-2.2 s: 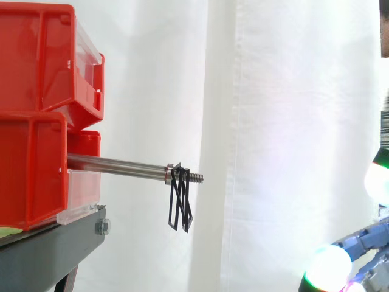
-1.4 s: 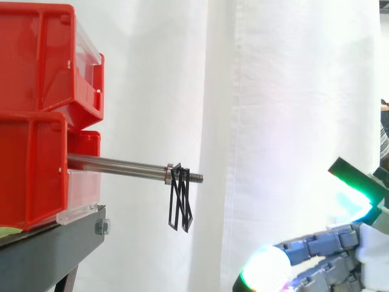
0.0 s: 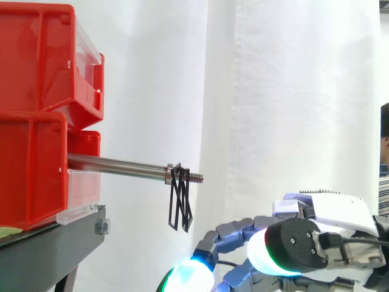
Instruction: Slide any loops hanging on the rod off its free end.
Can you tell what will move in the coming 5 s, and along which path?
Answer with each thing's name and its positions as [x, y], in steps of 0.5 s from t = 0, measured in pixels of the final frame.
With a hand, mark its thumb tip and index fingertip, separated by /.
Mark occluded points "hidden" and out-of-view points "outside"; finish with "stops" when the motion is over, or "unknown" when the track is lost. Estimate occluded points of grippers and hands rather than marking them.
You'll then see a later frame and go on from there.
robot hand with glowing fingertips: [257, 254]/[189, 288] [249, 238]/[181, 275] [240, 226]/[173, 265] [235, 201]/[164, 244] [229, 200]/[158, 245] [225, 205]/[154, 250] [219, 209]/[151, 254] [211, 210]/[153, 248] [207, 210]/[159, 245] [204, 208]/[163, 241] [200, 209]/[167, 238]

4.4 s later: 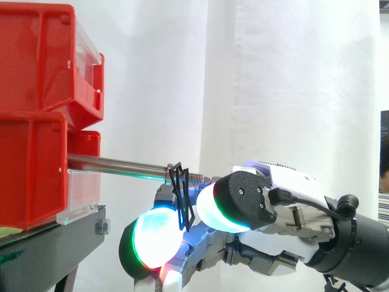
black diamond-shaped loop: [179, 198] [181, 197] [182, 197] [186, 195] [192, 198] [200, 201] [207, 203] [246, 189] [278, 177] [290, 171] [281, 172]
black diamond-shaped loop: [183, 196] [183, 196] [183, 195] [186, 193] [193, 196] [202, 199] [209, 202] [248, 187] [282, 175] [294, 169] [284, 169]
black diamond-shaped loop: [186, 199] [187, 198] [187, 198] [190, 195] [197, 198] [205, 201] [213, 203] [252, 188] [284, 177] [297, 169] [289, 168]
robot hand with glowing fingertips: [205, 208]/[162, 242] [201, 209]/[166, 239] [197, 210]/[170, 235] [201, 211]/[181, 225] [210, 213]/[189, 226] [221, 215]/[200, 229] [230, 214]/[211, 230] [267, 198]/[247, 216] [295, 182]/[270, 193] [308, 169]/[282, 179] [305, 163]/[284, 178]

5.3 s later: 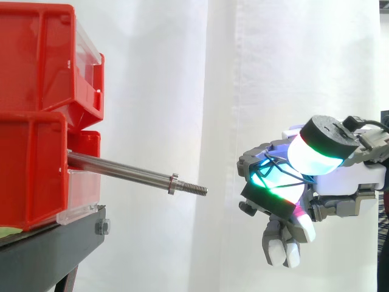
black diamond-shaped loop: [280, 173] [282, 171] [285, 171] [288, 172] [289, 168] [290, 169] [292, 171] [293, 172] [292, 172] [293, 173] [295, 174]
black diamond-shaped loop: [284, 170] [286, 168] [289, 171] [292, 175] [295, 171] [295, 173] [303, 180] [305, 182] [309, 191] [312, 197] [313, 198]
black diamond-shaped loop: [290, 169] [290, 166] [291, 169] [296, 173] [297, 170] [298, 171] [305, 179] [308, 183] [313, 188] [316, 191] [318, 191]
robot hand with glowing fingertips: [306, 164]/[284, 179] [298, 153]/[284, 174] [298, 154]/[284, 173] [307, 164]/[284, 172] [300, 156]/[285, 170] [305, 159]/[286, 170] [321, 181]/[288, 169] [322, 178]/[289, 169] [319, 161]/[289, 169] [312, 153]/[289, 169] [303, 155]/[289, 170]

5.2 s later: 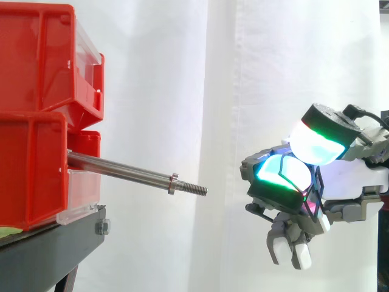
black diamond-shaped loop: [295, 173] [298, 174] [303, 186] [305, 181] [304, 134] stops
black diamond-shaped loop: [313, 198] [315, 197] [316, 201] [316, 196] [327, 145] hidden hidden hidden hidden hidden hidden
black diamond-shaped loop: [318, 190] [320, 191] [323, 195] [322, 189] [331, 142] hidden hidden hidden hidden hidden hidden
robot hand with glowing fingertips: [309, 155]/[289, 169] [294, 147]/[289, 170] [302, 159]/[291, 175] [302, 154]/[291, 170] [303, 114]/[291, 128] [304, 114]/[290, 128] [304, 114]/[290, 128] [303, 113]/[289, 127] stops

